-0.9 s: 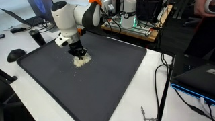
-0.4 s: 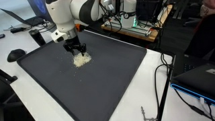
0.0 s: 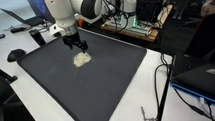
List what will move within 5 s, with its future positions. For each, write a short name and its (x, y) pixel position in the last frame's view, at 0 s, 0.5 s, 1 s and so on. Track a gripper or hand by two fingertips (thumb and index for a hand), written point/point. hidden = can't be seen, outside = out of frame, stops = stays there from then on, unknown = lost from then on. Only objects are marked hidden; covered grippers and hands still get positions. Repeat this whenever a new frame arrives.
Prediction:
white VR controller: hidden hidden hidden hidden hidden hidden hidden hidden (166, 11) (175, 19) (190, 25)
human hand: outside outside outside outside outside outside outside outside (167, 11)/(163, 20) (176, 19)/(170, 29) (190, 23)/(185, 34)
gripper: (72, 49)/(84, 53) (74, 43)/(84, 50) (78, 43)/(86, 53) (83, 43)/(90, 54) (87, 41)/(92, 50) (86, 38)/(91, 44) (84, 37)/(88, 41) (81, 35)/(85, 36) (75, 37)/(78, 38) (67, 43)/(70, 44) (58, 45)/(64, 47)

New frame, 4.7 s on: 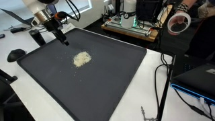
white VR controller: (179, 23) (196, 26) (212, 29) hidden hidden hidden hidden hidden hidden hidden hidden
human hand: (180, 22)/(173, 33) (195, 24)/(192, 35) (211, 27)/(210, 36) outside outside outside outside outside outside outside outside
gripper: (65, 44)/(68, 45) (55, 47)/(63, 48) (55, 52)/(65, 53) (60, 52)/(71, 56) (66, 48)/(75, 56) (70, 47)/(77, 59) (72, 46)/(76, 60) (73, 45)/(77, 59) (72, 46)/(76, 57) (76, 44)/(81, 52) (80, 34)/(87, 39)

